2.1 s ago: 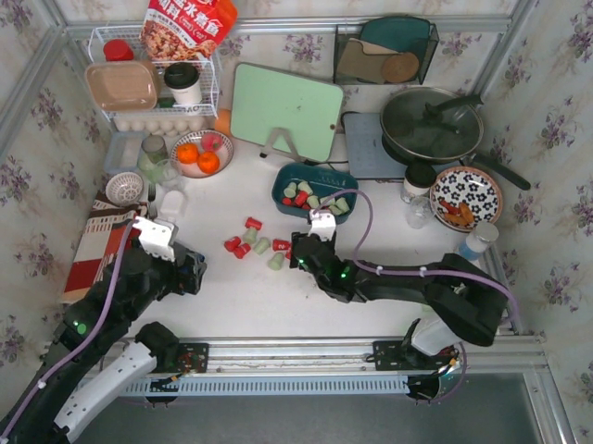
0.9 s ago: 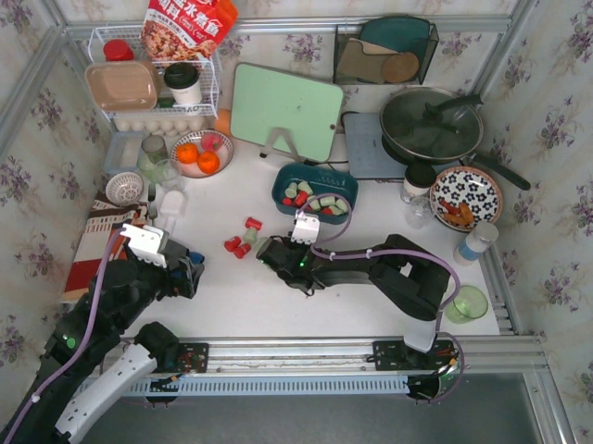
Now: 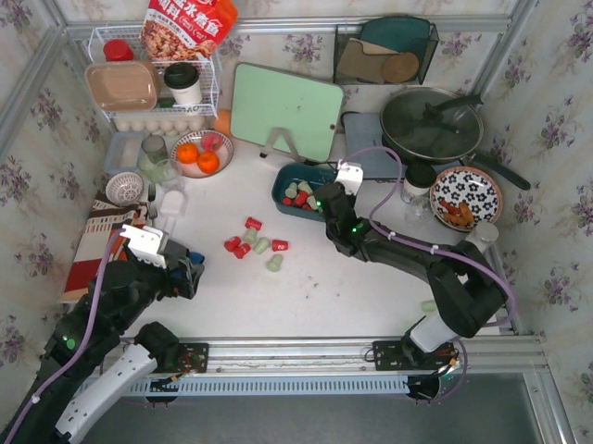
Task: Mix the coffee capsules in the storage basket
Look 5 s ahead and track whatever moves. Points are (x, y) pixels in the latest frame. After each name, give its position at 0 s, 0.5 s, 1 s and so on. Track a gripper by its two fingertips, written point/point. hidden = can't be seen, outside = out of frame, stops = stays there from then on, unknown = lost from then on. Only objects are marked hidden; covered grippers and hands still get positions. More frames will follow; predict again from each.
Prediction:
red coffee capsule: (280, 245) (280, 245) (280, 245) (280, 245) hidden hidden hidden hidden (322, 203) stops
robot's left gripper: (170, 255)/(204, 266) (171, 255)/(204, 266) (170, 255)/(204, 266) (170, 255)/(204, 265) (169, 255)/(203, 265) (169, 255)/(202, 265) (169, 255)/(203, 265) (170, 255)/(204, 265) (172, 254)/(206, 265) (175, 253)/(208, 263) (188, 251)/(219, 257)
robot's right gripper: (329, 197)/(337, 198) (330, 191)/(345, 193) (313, 206)/(329, 204) (276, 238)/(294, 229) (267, 251)/(292, 246) (272, 245)/(291, 243) (276, 232)/(291, 230) (321, 194)/(337, 195) (311, 182)/(333, 182) (324, 213)/(343, 210) (333, 220)/(353, 216)

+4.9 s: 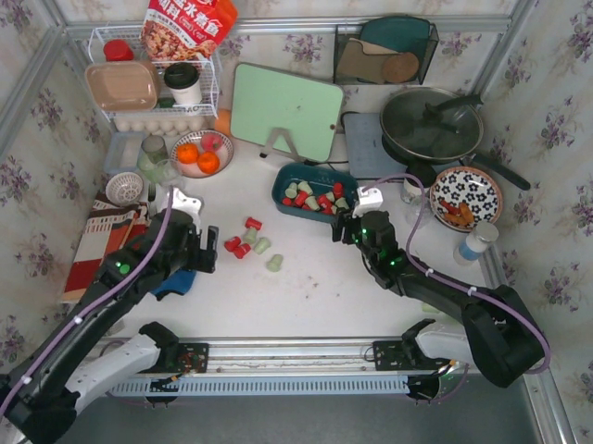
red coffee capsule: (232, 243) hidden (232, 243) (232, 243) (231, 244) (237, 231) (243, 217) (271, 193) (294, 178) stops
robot's left gripper: (184, 249)/(216, 256) (209, 252)/(235, 256) (229, 237)/(245, 241) (228, 239)/(238, 242) (229, 241)/(236, 243) (230, 242)/(237, 244) (237, 219)/(245, 220) (274, 182)/(280, 183) (288, 170)/(295, 171) (287, 159)/(302, 160) (265, 182)/(280, 184)

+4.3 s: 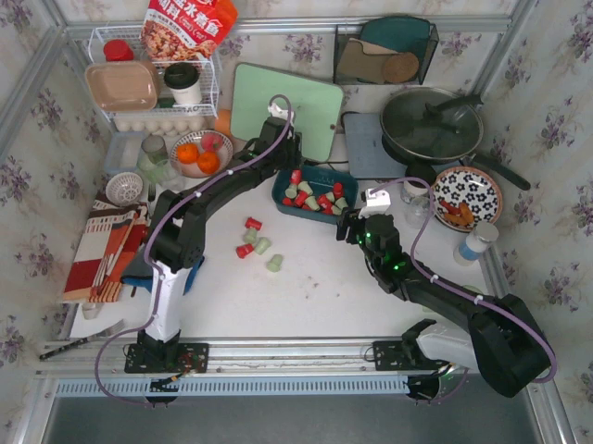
red coffee capsule: (244, 250) (244, 250) (244, 250) (244, 250) (244, 251) (244, 252) (245, 243) (263, 213) hidden (322, 188) (322, 188)
robot's left gripper: (288, 158)/(302, 159) (277, 167)/(292, 168) (243, 215)/(259, 218) (237, 243)/(251, 248) (240, 248)/(252, 253) (243, 249)/(251, 253) (244, 251)/(252, 254) (262, 208)/(270, 210) (309, 172)/(317, 174) (306, 167)/(322, 169) (275, 163)/(295, 168)

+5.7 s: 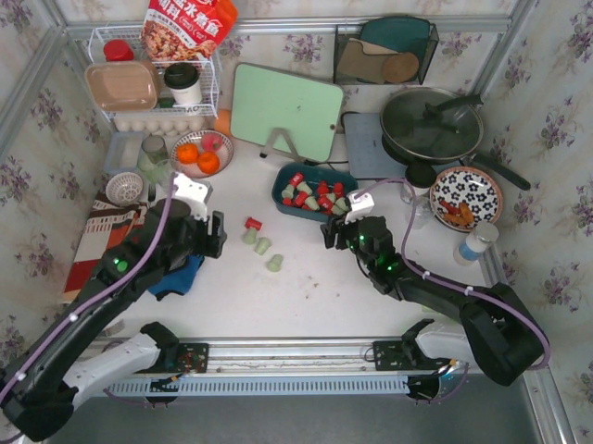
pale green coffee capsule: (274, 263) (274, 263) (274, 263) (274, 263) hidden hidden hidden hidden hidden (314, 183) (314, 183)
robot's left gripper: (201, 228)/(226, 235) (182, 242)/(209, 254) (179, 245)/(207, 258) (172, 246)/(202, 260) stops
robot's right gripper: (322, 225)/(341, 219) (314, 223)/(333, 216) (288, 244)/(307, 237) (269, 255)/(289, 252) (268, 256)/(284, 260) (280, 257)/(289, 259) (293, 204)/(303, 206) (306, 170)/(321, 172) (281, 192)/(300, 189) (252, 235)/(271, 231) (257, 246)/(272, 246)

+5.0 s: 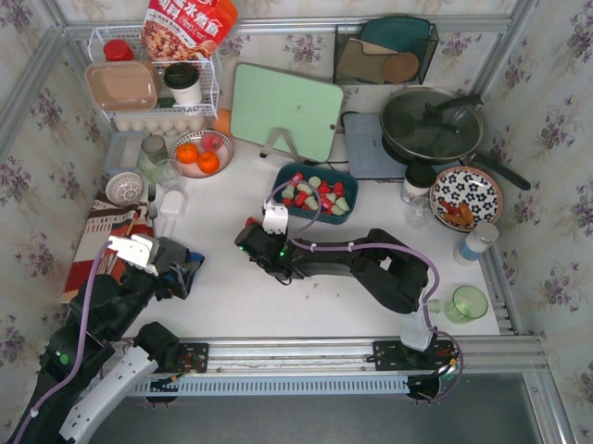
robot's right gripper: (258, 247)/(272, 247) (264, 246)/(276, 247) (269, 243)/(275, 243) (282, 215)/(289, 215) (310, 193)/(317, 194) (303, 188)/(321, 188) (265, 205)/(281, 200) (245, 219)/(257, 210) (247, 226)/(258, 217) (249, 229)/(260, 220) (249, 231)/(261, 222)

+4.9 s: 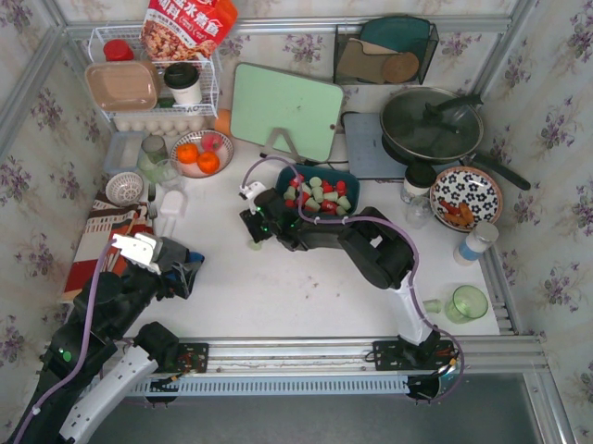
red coffee capsule: hidden (252, 223) (263, 199) hidden (287, 183) stops
robot's left gripper: (169, 248)/(200, 261) (169, 248)/(200, 261) (169, 248)/(200, 261) (169, 248)/(201, 261) (173, 246)/(204, 260) (186, 243)/(216, 256) (216, 241)/(242, 249) (247, 230)/(262, 235) (253, 232)/(264, 237) (253, 239)/(260, 242) (270, 212)/(277, 215)
robot's right gripper: (249, 231)/(261, 222) (253, 230)/(260, 225) (263, 208)/(271, 204) (296, 187)/(304, 186) (288, 188)/(307, 183) (331, 216)/(352, 211) (349, 216)/(368, 214) stops

